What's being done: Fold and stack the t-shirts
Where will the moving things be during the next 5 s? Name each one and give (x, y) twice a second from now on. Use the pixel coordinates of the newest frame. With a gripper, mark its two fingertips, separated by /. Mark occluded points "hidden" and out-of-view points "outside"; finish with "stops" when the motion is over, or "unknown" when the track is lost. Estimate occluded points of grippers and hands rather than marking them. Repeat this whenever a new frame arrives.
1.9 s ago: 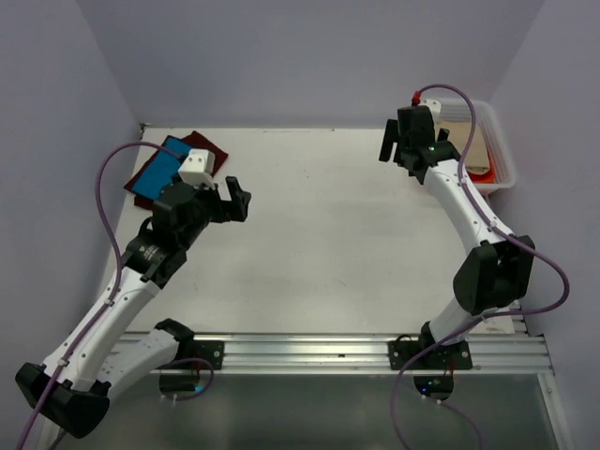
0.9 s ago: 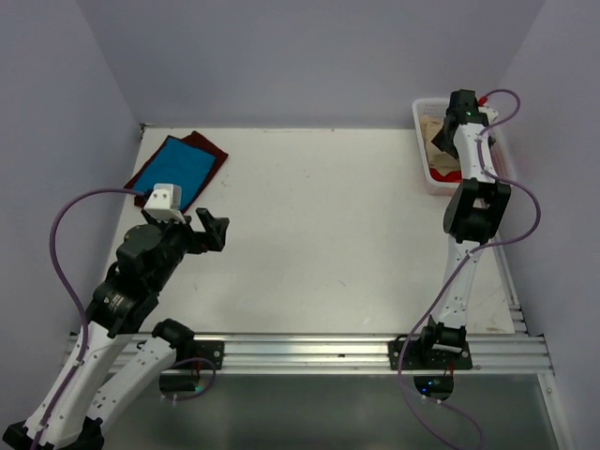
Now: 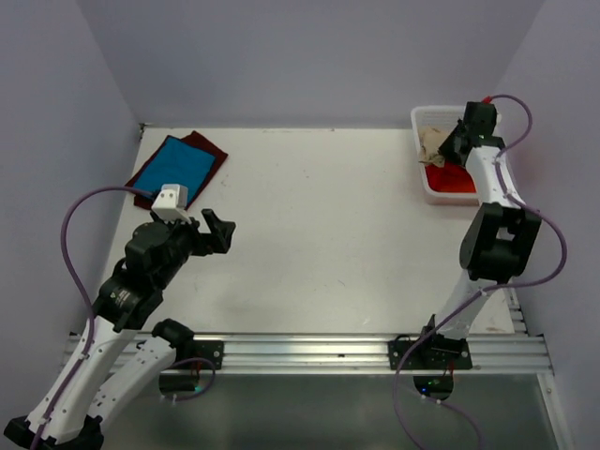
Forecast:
tan t-shirt: (446, 145) (443, 127) (448, 109) (460, 98) (501, 100) (451, 141) (451, 146) (443, 152) (441, 155) (426, 141) (386, 158)
red t-shirt: (456, 172) (440, 162) (435, 143) (431, 127) (496, 136) (458, 166) (454, 171) (452, 172) (452, 172) (452, 168) (452, 165)
orange t-shirt: hidden (452, 179) (458, 174) (462, 170) (462, 170) (469, 171) stops
robot's left gripper: (201, 222)/(234, 223) (207, 220)/(240, 222) (208, 221)/(240, 222) (208, 222)/(241, 223) (214, 223)/(246, 225) (218, 230)/(249, 231) (213, 233)/(244, 235) stops
robot's right gripper: (443, 152)/(445, 153) (429, 138)/(432, 139) (447, 118)/(450, 119) (466, 86)/(469, 87) (491, 82)/(493, 83) (422, 140)/(425, 140) (409, 152)/(436, 157) (429, 120)/(455, 129) (437, 160)/(437, 161) (446, 145)/(446, 145) (411, 119)/(411, 119)

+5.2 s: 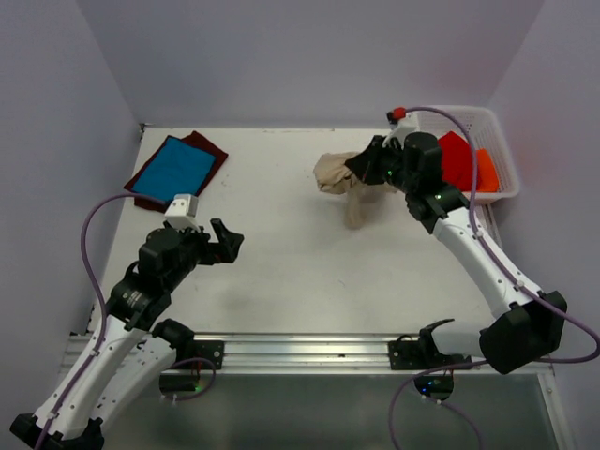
tan t-shirt: (354, 182) (343, 226) (335, 257) (336, 257) (336, 257) (337, 257) (325, 252) (298, 246) (279, 243) (269, 238) (274, 222)
robot's left gripper: (211, 234)/(242, 235) (211, 235)/(242, 236) (249, 260)/(274, 264) (297, 279)/(315, 290) (293, 271)/(314, 284) (304, 266)/(309, 270) (298, 235)/(298, 235) (278, 181)/(278, 181) (264, 150)/(264, 150) (263, 144)/(263, 144) (263, 139)/(263, 139)
robot's right gripper: (349, 161)/(350, 161) (337, 198)/(337, 198) (354, 217)/(354, 217) (354, 217)/(354, 217) (355, 217)/(355, 217) (355, 219)/(356, 219) (366, 221)/(366, 221) (360, 224)/(387, 231) (339, 229)/(363, 232) (315, 197)/(338, 198) (285, 200)/(286, 200)

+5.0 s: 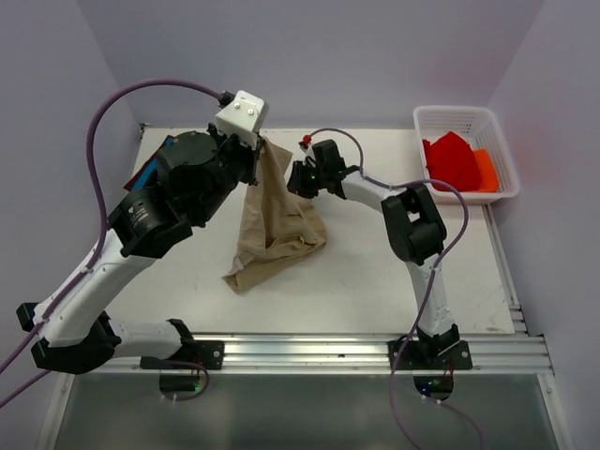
tan t-shirt: (275, 221) (270, 232) (263, 218) (259, 218) (256, 219) (253, 222) (295, 195) (273, 206) (241, 232) stops
robot's left gripper: (263, 138)/(263, 138) (261, 142)/(261, 142) (248, 140)/(248, 140) (249, 139)/(249, 139) (246, 140)/(246, 140) (240, 143)/(240, 143) (220, 145)/(220, 145) (148, 132)/(148, 132) (167, 122)/(167, 122) (168, 111)/(168, 111) (175, 125)/(175, 125)
robot's right gripper: (283, 195)/(287, 196) (301, 199)/(301, 199) (318, 208)/(337, 205) (308, 233)/(324, 232) (294, 223)/(300, 223) (304, 224)/(304, 224) (382, 163)/(382, 163) (408, 191)/(408, 191) (359, 243)/(385, 241) (316, 220)/(329, 218) (288, 240)/(295, 239)

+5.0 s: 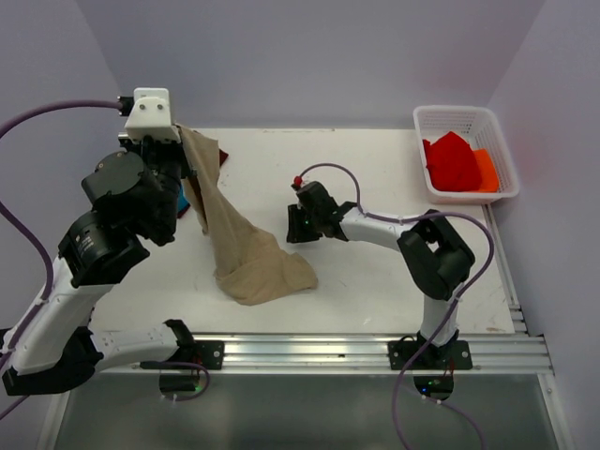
tan t-shirt: (240, 235) (236, 237) (236, 239) (236, 239) (236, 239) (237, 238) (258, 227) (278, 222) (275, 236) (286, 222) (297, 194)
robot's left gripper: (175, 125)/(175, 125) (171, 127)/(171, 127) (175, 131)/(175, 131) (178, 132)/(178, 132) (177, 132)/(177, 132) (174, 133)/(174, 133) (180, 138)/(180, 138) (182, 137)/(182, 137) (190, 136)/(190, 136) (214, 93)/(214, 93) (184, 67)/(184, 67)
robot's right gripper: (288, 240)/(295, 239) (285, 263)/(285, 263) (298, 249)/(298, 249) (304, 274)/(313, 272) (284, 275)/(292, 273) (293, 273)/(293, 273) (348, 203)/(348, 203) (396, 202)/(396, 202) (373, 263)/(373, 263) (394, 229)/(394, 229) (430, 226)/(430, 226)

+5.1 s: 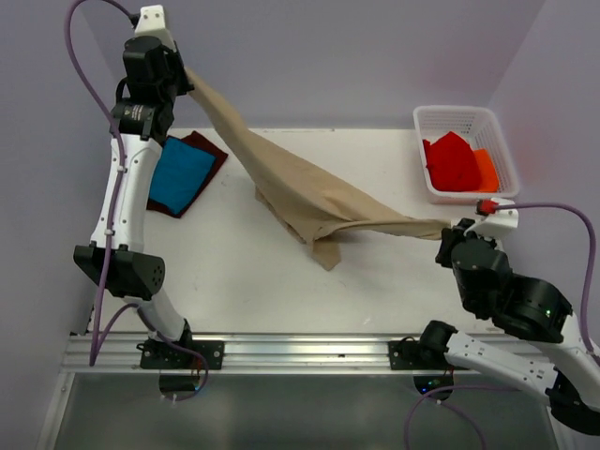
tan t-shirt: (300, 186) (278, 192) (266, 200) (261, 211) (263, 220) (264, 226) (264, 229) (263, 230) (278, 224) (286, 190) (277, 195)
robot's left gripper: (181, 69)/(181, 69) (175, 71)/(175, 71) (176, 63)/(176, 63) (187, 70)/(187, 70) (204, 73)/(204, 73) (200, 87)/(200, 87) (191, 100)/(191, 100) (188, 103)/(188, 103) (186, 112)/(186, 112) (179, 111)/(179, 111) (167, 113)/(167, 113)
robot's right gripper: (445, 227)/(445, 227) (444, 230)/(444, 230) (369, 282)/(369, 282) (319, 319)/(319, 319) (297, 330)/(312, 311) (308, 243)/(328, 238) (305, 232)/(318, 229) (300, 231)/(309, 230) (313, 221)/(313, 221) (403, 118)/(403, 118) (398, 161)/(398, 161)

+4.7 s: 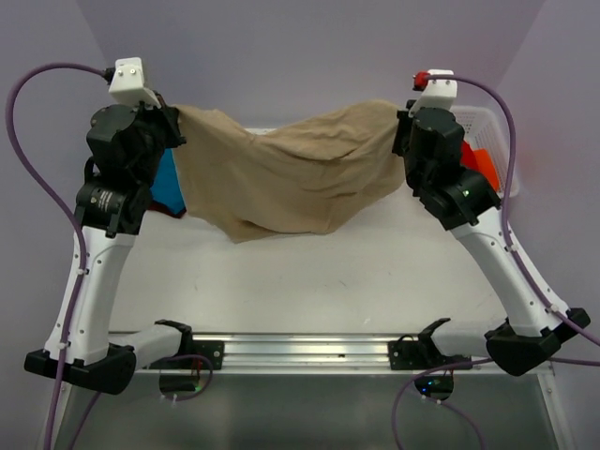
tan t-shirt: (286, 173) (272, 206) (283, 231) stops
robot's left gripper: (174, 108)/(174, 108) (174, 125)/(174, 125) (186, 136)/(186, 136) (187, 137)/(187, 137) (188, 139)/(188, 139) (188, 144)/(188, 144) stops
robot's right gripper: (408, 120)/(408, 120) (370, 215)/(370, 215) (320, 309)/(331, 302) (316, 287)/(329, 281) (335, 279)/(344, 277) (341, 282)/(348, 281) (340, 288)/(347, 287) (327, 288)/(334, 288) (334, 279)/(343, 278) (333, 289)/(340, 288) (331, 288)/(335, 288)

